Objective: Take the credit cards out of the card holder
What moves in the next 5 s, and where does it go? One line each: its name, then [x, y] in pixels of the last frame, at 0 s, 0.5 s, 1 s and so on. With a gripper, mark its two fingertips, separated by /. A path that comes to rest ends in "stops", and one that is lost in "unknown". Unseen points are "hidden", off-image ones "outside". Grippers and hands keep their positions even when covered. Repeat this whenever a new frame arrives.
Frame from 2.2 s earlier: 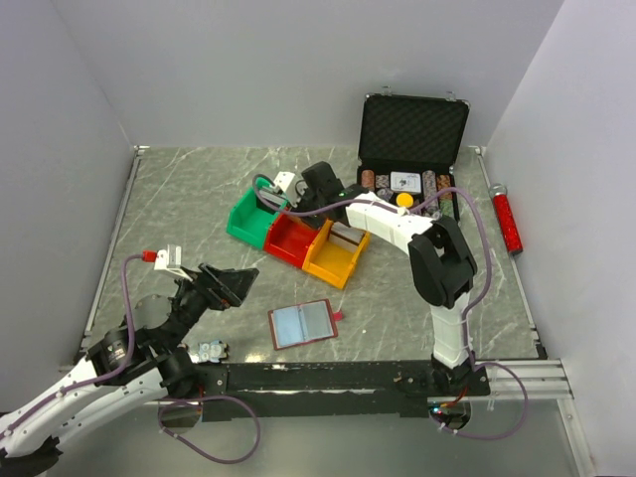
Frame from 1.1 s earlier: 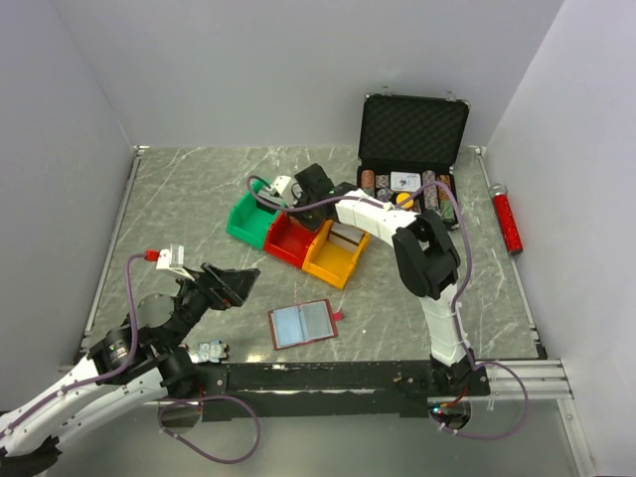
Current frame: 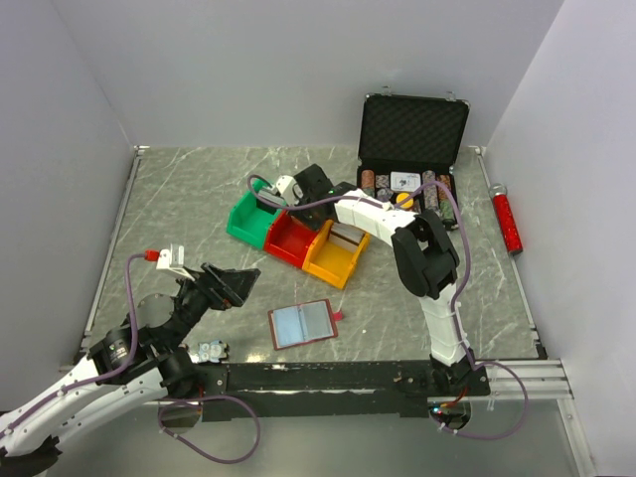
robot's left gripper: [235, 270]/[258, 269] [235, 270]/[258, 269] [235, 270]/[258, 269] [235, 270]/[258, 269] [235, 270]/[258, 269] [261, 279]/[287, 280] [294, 302]/[310, 302] [306, 308]/[315, 307] [301, 313]/[301, 313] [293, 315]/[293, 315] [290, 318]/[290, 318]
robot's right gripper: [308, 225]/[308, 225] [307, 222]/[308, 221] [309, 220]/[309, 219] [311, 216]/[312, 215] [310, 203]/[311, 201] [318, 224]/[321, 222] [325, 304]/[341, 294] [326, 322]/[334, 318] [326, 331]/[335, 328] [325, 323]/[336, 318] [332, 313]/[347, 308]

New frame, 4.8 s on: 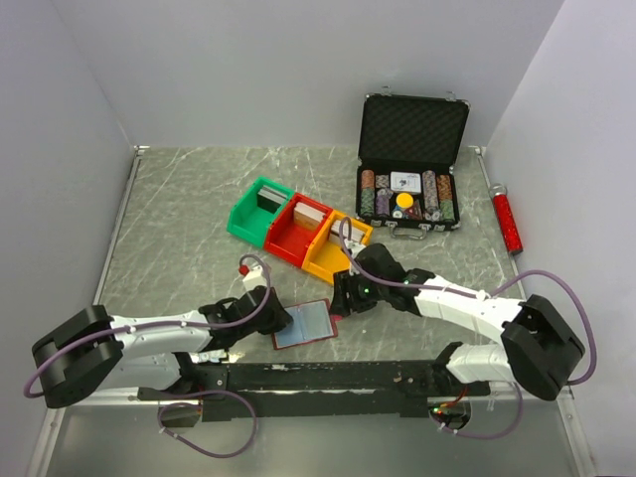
robot's left gripper: [291, 318]/[291, 318] [290, 318]/[290, 318] [290, 318]/[290, 318] [288, 319]/[288, 319] [287, 319]/[287, 319] [286, 311]/[291, 309] [298, 313]/[306, 312] [312, 309]/[320, 309] [312, 312]/[322, 311] [317, 311]/[319, 311] [302, 314]/[309, 314]
robot's right gripper: [330, 312]/[344, 307] [332, 313]/[352, 307] [333, 315]/[349, 310] [331, 319]/[340, 317] [334, 318]/[334, 318] [331, 307]/[331, 307] [331, 312]/[331, 312] stops

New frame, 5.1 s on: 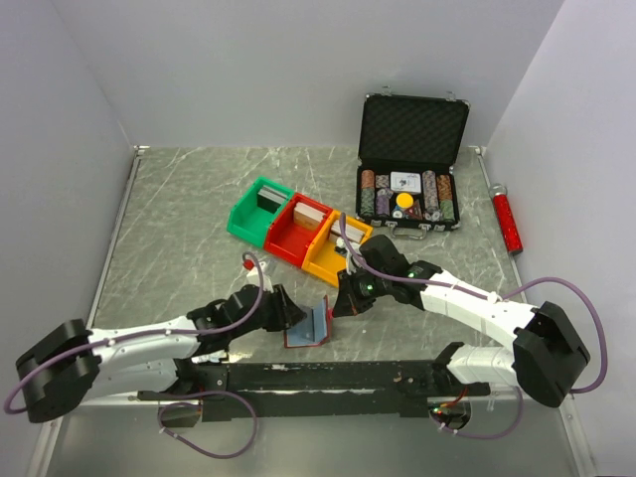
robot's right gripper: [334, 314]/[334, 314] [334, 314]/[334, 314] [340, 314]/[347, 310] [330, 309]/[334, 306] [316, 320]/[319, 319] [322, 330]/[324, 329] [324, 327]/[328, 325] [314, 316]/[320, 314] [310, 322]/[316, 320] stops

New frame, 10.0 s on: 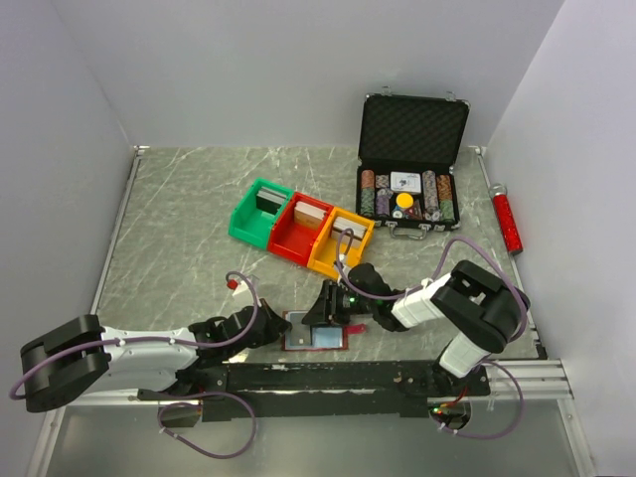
robot's right gripper: [301, 321]/[309, 324] [302, 322]/[307, 324] [305, 324]/[307, 325] [307, 326]/[307, 326] [307, 325]/[307, 325] [306, 326]/[307, 326] [307, 328]/[307, 328] [308, 331]/[308, 331] [310, 332]/[311, 332] [315, 339]/[321, 339] [308, 327]/[316, 325]

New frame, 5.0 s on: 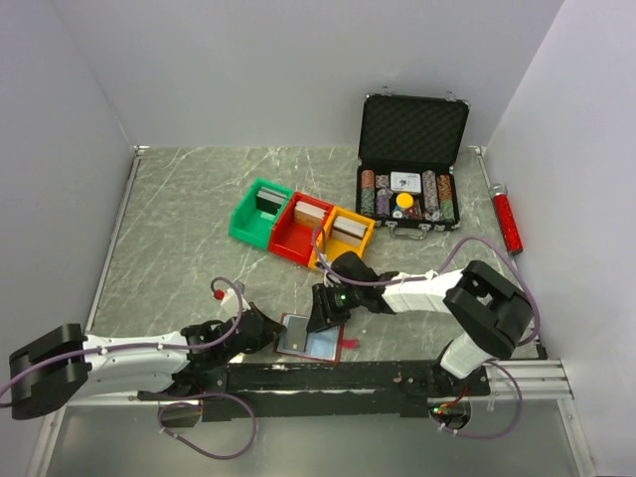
robot's left gripper: [283, 327]/[283, 327] [277, 328]/[277, 328] [274, 328]/[274, 328] [268, 327]/[274, 324] [275, 328]/[276, 327] [268, 323]/[278, 319] [263, 316]/[285, 306] [276, 313]/[292, 307] [291, 324]/[292, 323] [287, 326]/[287, 326] [285, 329]/[285, 329]
robot's right gripper: [308, 330]/[315, 329] [316, 314]/[324, 312] [313, 341]/[313, 341] [325, 362]/[325, 362] [325, 354]/[325, 354] [335, 338]/[340, 334] [331, 307]/[357, 298] [330, 302]/[353, 295] [308, 316]/[323, 309] [301, 321]/[314, 316] [295, 325]/[308, 320]

